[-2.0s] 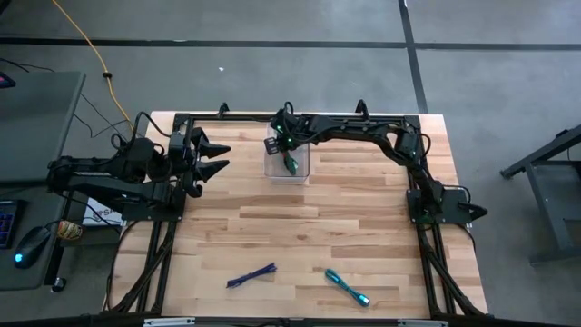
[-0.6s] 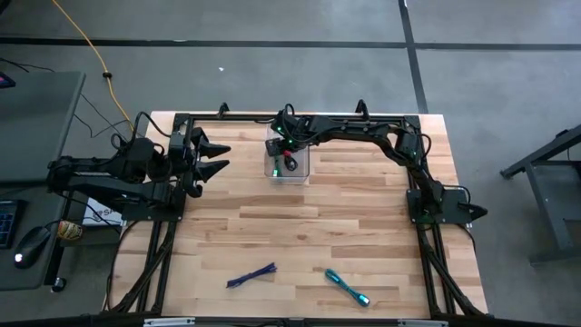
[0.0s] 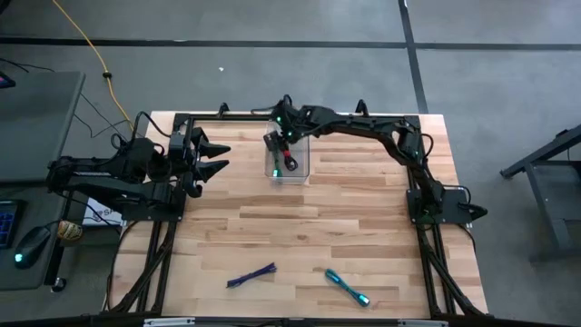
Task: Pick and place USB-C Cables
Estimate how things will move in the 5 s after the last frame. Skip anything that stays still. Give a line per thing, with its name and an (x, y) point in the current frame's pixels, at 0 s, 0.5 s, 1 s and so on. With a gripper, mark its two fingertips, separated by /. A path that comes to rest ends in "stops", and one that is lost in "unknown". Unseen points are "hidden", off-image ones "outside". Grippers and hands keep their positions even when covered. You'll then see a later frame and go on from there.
robot's right gripper: (274, 142)/(285, 138) (300, 149)/(308, 137) (315, 166)/(318, 153) (318, 172)/(319, 157) (318, 172)/(319, 157) (318, 171)/(319, 156) (319, 198)/(319, 186) (346, 281)/(353, 269) (347, 293)/(357, 282) (345, 291)/(355, 280) (346, 287)/(356, 277)

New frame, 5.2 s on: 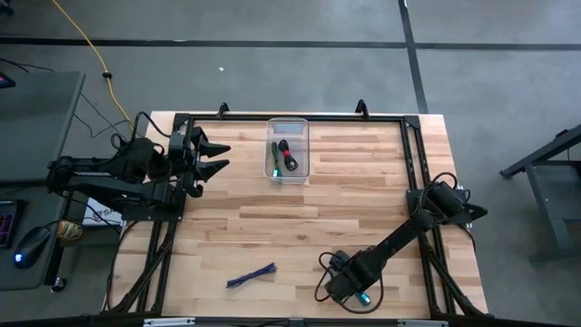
teal bundled cable: (350, 285) hidden hidden (322, 230) (297, 193) (287, 172) (283, 157) (279, 143) (284, 145) (285, 155) (285, 156)
robot's right gripper: (350, 283)/(356, 276) (356, 280)/(357, 279) (383, 276)/(383, 276) (332, 245)/(332, 245) (291, 190)/(291, 190) (285, 181)/(285, 181) (286, 181)/(286, 181) (279, 152)/(279, 152) (280, 139)/(280, 139) (284, 153)/(285, 153) (284, 154)/(286, 153)

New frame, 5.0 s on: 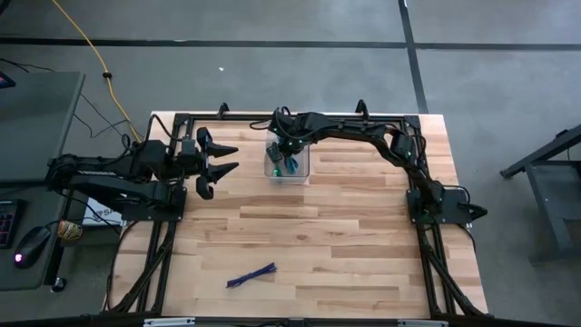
robot's left gripper: (238, 150)/(239, 163) (238, 150)/(239, 163) (238, 150)/(239, 163) (238, 150)/(239, 163) (238, 150)/(239, 163) (238, 150)/(239, 163) (238, 150)/(239, 163) (241, 156)/(241, 168) (245, 224)/(242, 242) (245, 275)/(245, 292) (246, 269)/(250, 285)
robot's right gripper: (284, 154)/(286, 153) (281, 155)/(290, 151) (292, 156)/(300, 145) (303, 168)/(308, 158) (309, 163)/(311, 150) (309, 166)/(310, 153) (309, 166)/(310, 153) (309, 166)/(310, 153) (309, 168)/(310, 155) (309, 170)/(311, 157) (310, 173)/(311, 159)

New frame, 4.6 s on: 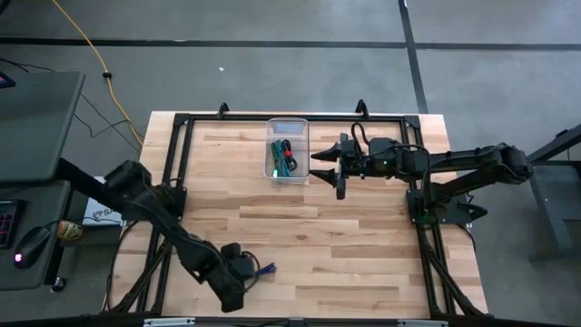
purple bundled cable: (251, 275) (251, 275) (249, 263) (247, 222) (250, 169) (251, 151) (252, 153) (268, 154) (296, 127) (290, 146) (286, 149)
robot's left gripper: (246, 275)/(246, 292) (246, 267)/(249, 282) (244, 261)/(244, 262) (245, 225)/(245, 225) (255, 162)/(255, 162) (255, 159)/(255, 159) (255, 159)/(255, 159) (270, 160)/(270, 160) (295, 135)/(295, 135) (291, 152)/(291, 152) (286, 155)/(286, 155)

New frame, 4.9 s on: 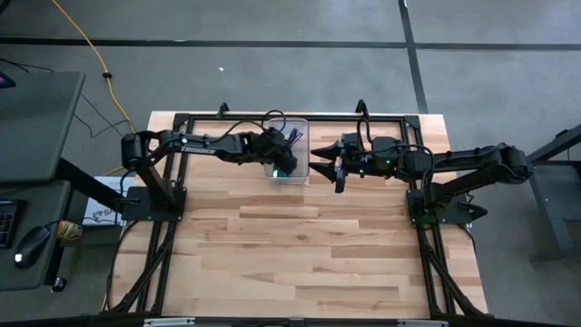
green bundled cable: (276, 159) hidden hidden hidden (264, 172) (263, 172) stops
teal bundled cable: (282, 158) hidden hidden hidden (270, 173) (270, 173) stops
purple bundled cable: (287, 148) (281, 155) (276, 166) (276, 161) (277, 154) (276, 157) (274, 161) (274, 164) stops
clear plastic container: (287, 150) (286, 151) (277, 161) (274, 163) (274, 164) (273, 164) stops
robot's left gripper: (286, 154)/(286, 154) (282, 160)/(282, 160) (274, 170)/(274, 170) (275, 162)/(275, 162) (276, 160)/(276, 160) (272, 163)/(272, 163) (271, 165)/(271, 165) (270, 164)/(271, 165) (269, 160)/(274, 164) stops

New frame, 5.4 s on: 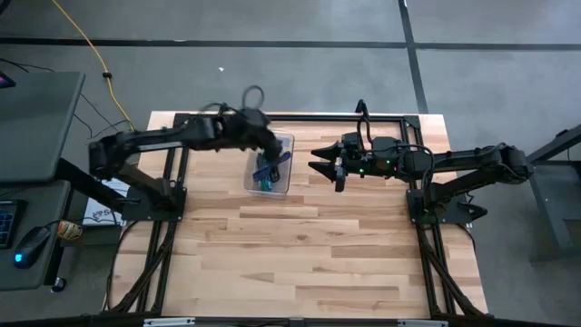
robot's left gripper: (275, 136)/(282, 143) (260, 106)/(268, 114) (266, 156)/(265, 169) (231, 155)/(230, 162) (221, 173)/(221, 173) (217, 177)/(217, 177) (222, 182)/(222, 182) stops
robot's right gripper: (309, 163)/(311, 153) (309, 163)/(311, 153) (309, 163)/(311, 153) (309, 164)/(311, 154) (309, 163)/(311, 154) (309, 164)/(311, 154) (322, 164)/(323, 158) (350, 174)/(350, 174) (380, 170)/(380, 170) (368, 180)/(368, 180) (363, 187)/(363, 187)

